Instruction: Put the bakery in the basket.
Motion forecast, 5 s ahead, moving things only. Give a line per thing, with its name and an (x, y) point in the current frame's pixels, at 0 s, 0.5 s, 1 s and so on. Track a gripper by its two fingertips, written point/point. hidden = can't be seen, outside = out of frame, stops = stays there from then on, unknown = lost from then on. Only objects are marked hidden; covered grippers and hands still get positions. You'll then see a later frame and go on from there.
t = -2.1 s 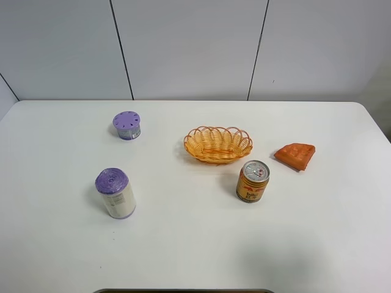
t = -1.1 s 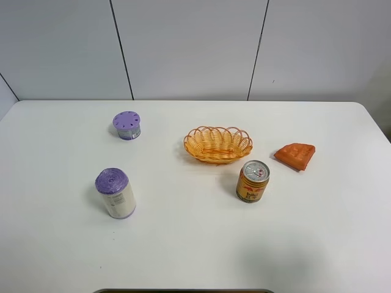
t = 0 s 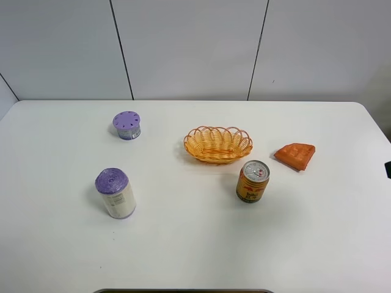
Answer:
black robot gripper: (389, 177)/(387, 164) (374, 157)/(377, 140) (353, 147)/(355, 129) (326, 147)/(327, 130) (312, 154)/(313, 138) (299, 162)/(299, 147) (291, 170)/(291, 155) (289, 175)/(289, 159) (289, 173)/(289, 160) (290, 170)/(290, 161) (291, 167)/(291, 158)

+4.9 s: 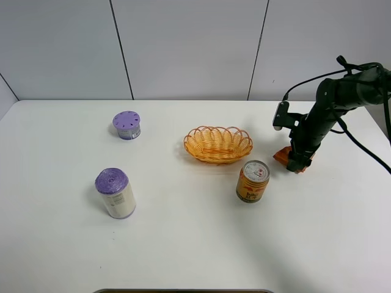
orange-brown waffle wedge: (294, 158) (300, 140) (285, 124) (247, 115) (225, 110) (222, 125) (220, 131) (219, 133) (219, 136) (218, 142) (218, 143)
black robot gripper: (290, 170)/(290, 161) (293, 152)/(293, 142) (273, 135)/(272, 126) (232, 123)/(230, 114) (206, 112)/(203, 103) (202, 122)/(201, 115) (199, 128)/(199, 122) (199, 131)/(199, 124) (199, 134)/(199, 124) (201, 140)/(200, 124) (204, 124)/(203, 106)

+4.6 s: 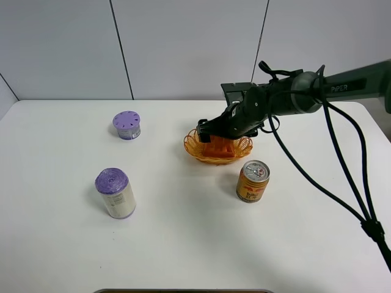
black robot gripper: (202, 141)/(200, 124) (205, 120)/(204, 102) (212, 97)/(212, 78) (238, 69)/(243, 47) (287, 40)/(299, 17) outside outside outside outside outside outside

